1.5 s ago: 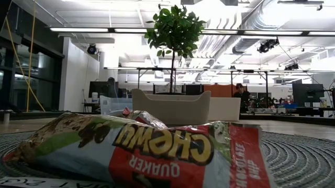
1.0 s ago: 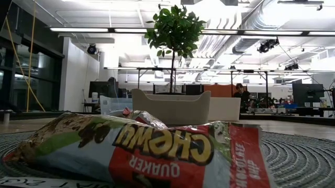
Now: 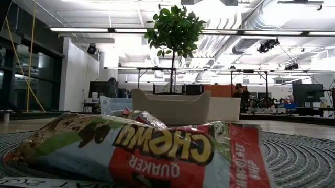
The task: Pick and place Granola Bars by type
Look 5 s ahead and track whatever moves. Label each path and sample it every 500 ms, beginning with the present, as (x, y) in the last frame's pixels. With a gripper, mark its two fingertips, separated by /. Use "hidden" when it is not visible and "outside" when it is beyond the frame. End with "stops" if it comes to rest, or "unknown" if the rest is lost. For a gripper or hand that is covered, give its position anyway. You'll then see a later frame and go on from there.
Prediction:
red and blue wrapped granola bar: hidden hidden hidden hidden (224, 39) (223, 57) (221, 76) (222, 81) (222, 87) hidden hidden
robot's left gripper: outside outside (145, 11)/(154, 3) (99, 12)/(104, 7) (91, 27)/(94, 19) (87, 21)/(88, 12) (77, 19)/(76, 9) (77, 12)/(72, 1) (78, 18)/(75, 7) (78, 18)/(75, 8) (79, 22)/(76, 12)
robot's right gripper: outside outside outside outside (214, 17)/(214, 18) (209, 61)/(209, 62) (208, 73)/(209, 73) (208, 82)/(208, 82) (213, 90)/(213, 90) (214, 90)/(214, 91) (222, 92)/(224, 92)

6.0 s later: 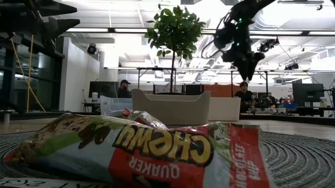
robot's left gripper: (78, 21)/(75, 11) (78, 22)/(75, 13) (78, 22)/(73, 11) (83, 15)/(79, 5) (92, 48)/(90, 44) (86, 70)/(86, 70) stops
robot's right gripper: (246, 82)/(250, 81) (259, 63)/(264, 64) (256, 40)/(261, 43) (255, 20)/(257, 26) outside (209, 15)/(214, 29) (178, 37)/(190, 48) (164, 49)/(179, 62) (134, 70)/(165, 94) (120, 85)/(162, 113) (113, 117)/(158, 142)

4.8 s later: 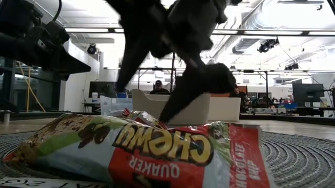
Chewy chocolate chip granola bar: (144, 154) (136, 153) (128, 152) (120, 151) (119, 150) stops
Chewy chocolate chip granola bar: (160, 126) (153, 125) (145, 125) (138, 124) (135, 124) (135, 124) (135, 124) (135, 124) (135, 124) (136, 125) (133, 123)
robot's right gripper: (118, 92)/(159, 118) (108, 131)/(154, 154) (123, 141)/(149, 153) (118, 121)/(131, 130) (100, 82)/(106, 89) (85, 57)/(106, 85) (70, 55)/(104, 91) (85, 68)/(116, 90) (107, 112)/(135, 119) (101, 133)/(129, 135) (113, 139)/(127, 139)

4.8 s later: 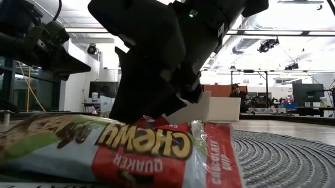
Chewy chocolate chip granola bar: (119, 152) (114, 151) stops
Chewy chocolate chip granola bar: (136, 125) (129, 119) (95, 59) (145, 16) (177, 29) (198, 55) (212, 75) (214, 81) (214, 84) (213, 86) hidden
robot's right gripper: (110, 138)/(129, 138) (106, 135)/(115, 137) (67, 82)/(73, 87) (119, 3)/(121, 7) (195, 30)/(196, 30) (211, 54)/(210, 53) (208, 81)/(207, 79) (214, 86)/(213, 85) (206, 90)/(205, 89) (212, 93)/(211, 93) (214, 92)/(214, 91)

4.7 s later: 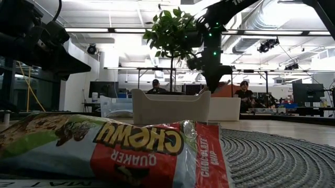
robot's right gripper: (212, 93)/(211, 92) (219, 91)/(219, 91) (226, 90)/(224, 89) (229, 92)/(228, 90) (240, 90)/(240, 91) (249, 80)/(251, 83) (278, 45)/(275, 53) outside/(310, 7) outside outside (39, 9)/(94, 60)

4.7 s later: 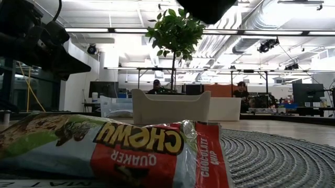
Chewy chocolate chip granola bar: (112, 150) (112, 150) (112, 150) (112, 150) (112, 150) (106, 147) hidden hidden hidden hidden (247, 27)
robot's right gripper: outside (40, 74)/(94, 90) (35, 95)/(91, 100) (18, 166)/(92, 136) outside/(105, 165) outside/(89, 176) (64, 55)/(78, 62) outside outside outside (248, 28)/(250, 28)

